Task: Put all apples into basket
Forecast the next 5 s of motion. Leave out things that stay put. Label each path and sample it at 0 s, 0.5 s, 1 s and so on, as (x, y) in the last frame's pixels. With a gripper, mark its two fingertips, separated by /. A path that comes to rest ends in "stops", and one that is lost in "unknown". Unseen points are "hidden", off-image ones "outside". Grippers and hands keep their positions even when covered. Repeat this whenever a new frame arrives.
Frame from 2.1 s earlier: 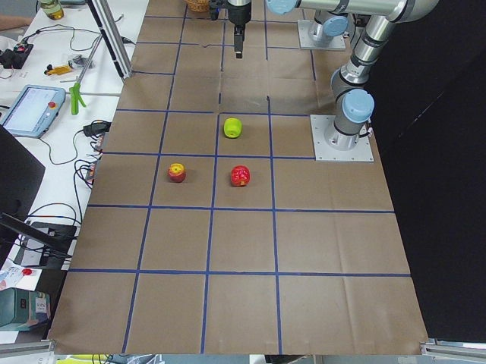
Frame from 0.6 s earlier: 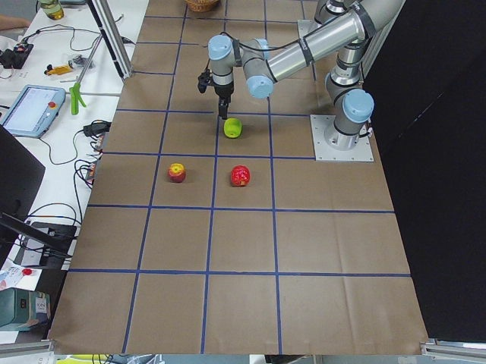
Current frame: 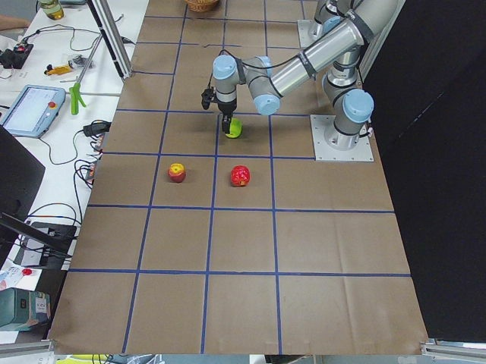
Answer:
green apple: (232, 127) (232, 127) (232, 128) (232, 120) (231, 106) (227, 82) (224, 66) stops
robot's left gripper: (227, 133)/(230, 117) (229, 132)/(231, 116) (230, 135)/(231, 120) (231, 134)/(231, 121) (225, 107)/(226, 95) (218, 71)/(221, 62) (220, 73)/(224, 65) (220, 75)/(224, 66) (213, 69)/(219, 57) (208, 84)/(212, 69) (219, 134)/(221, 115)
robot's right gripper: outside outside outside outside outside outside outside outside outside (232, 8)/outside (225, 40)/(228, 29)

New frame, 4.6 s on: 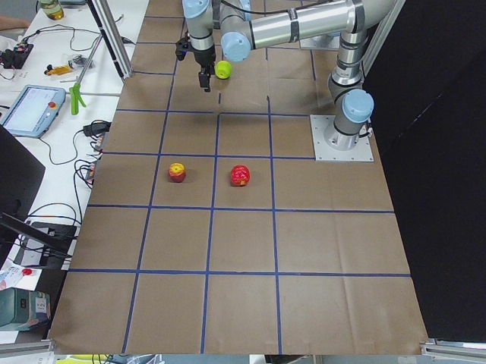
green apple: (223, 70) (223, 70) (223, 70) (223, 70) (221, 61) (218, 45) hidden hidden hidden hidden hidden
red apple: (240, 176) (240, 176) (240, 176) (240, 176) (241, 175) (244, 175) (240, 143) (235, 107) (224, 87) (213, 71) (211, 70)
robot's left gripper: (208, 90)/(212, 74) (221, 141)/(224, 121) (235, 170)/(235, 149) (235, 180)/(235, 160) (237, 185)/(237, 165) (242, 184)/(242, 165) (242, 177)/(242, 162) (231, 119)/(234, 107) (222, 81)/(230, 72) (207, 74)/(215, 67) (206, 76)/(215, 69)
robot's right gripper: (231, 12)/(232, 2) (225, 45)/(228, 34) (223, 63)/(229, 52) (221, 71)/(227, 61) (221, 75)/(226, 66) (216, 54)/(220, 46) (214, 17)/(215, 10) outside outside outside outside

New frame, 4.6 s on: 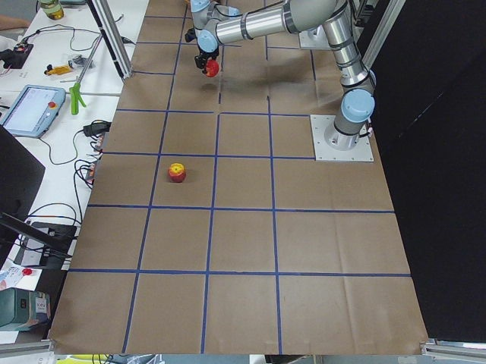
red and yellow apple: (177, 173) (177, 173) (177, 173) (177, 173) (177, 173) (177, 173) (177, 173) (177, 173) (177, 173) (178, 158) (181, 122)
robot's left gripper: (206, 74)/(214, 67) (207, 77)/(215, 69) (204, 71)/(215, 62) (191, 81)/(201, 67) (187, 137)/(191, 118) (171, 163)/(175, 145) (166, 177)/(169, 158) (167, 180)/(170, 161) (172, 181)/(175, 162) (172, 178)/(174, 165) (172, 144)/(175, 132)
robot's right gripper: outside outside outside outside (215, 27)/(217, 18) (207, 54)/(212, 45) (205, 71)/(213, 61) (208, 76)/(215, 65) (209, 77)/(215, 68) (208, 58)/(212, 50) (207, 8)/(208, 1)

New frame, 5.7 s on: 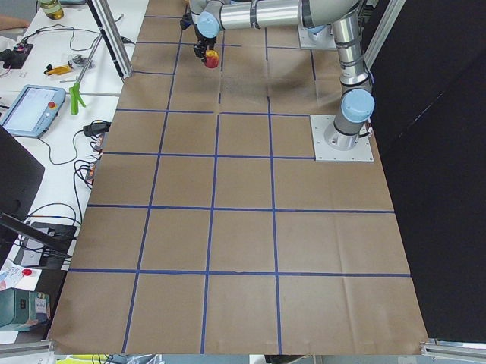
red and yellow apple: (211, 59) (214, 64) (216, 69) (219, 74) (219, 74) (219, 74) (219, 73) (219, 73) (219, 72) hidden hidden
robot's left gripper: (205, 63)/(212, 56) (214, 71)/(220, 64) (211, 73)/(219, 64) (200, 61)/(209, 49) (222, 57)/(226, 41) (243, 59)/(243, 43) (240, 62)/(240, 47) stops
robot's right gripper: outside outside outside outside (210, 18)/(212, 9) (209, 53)/(215, 44) (211, 69)/(218, 59) (215, 76)/(221, 65) (217, 79)/(222, 69) (214, 58)/(217, 51) (210, 12)/(210, 6)

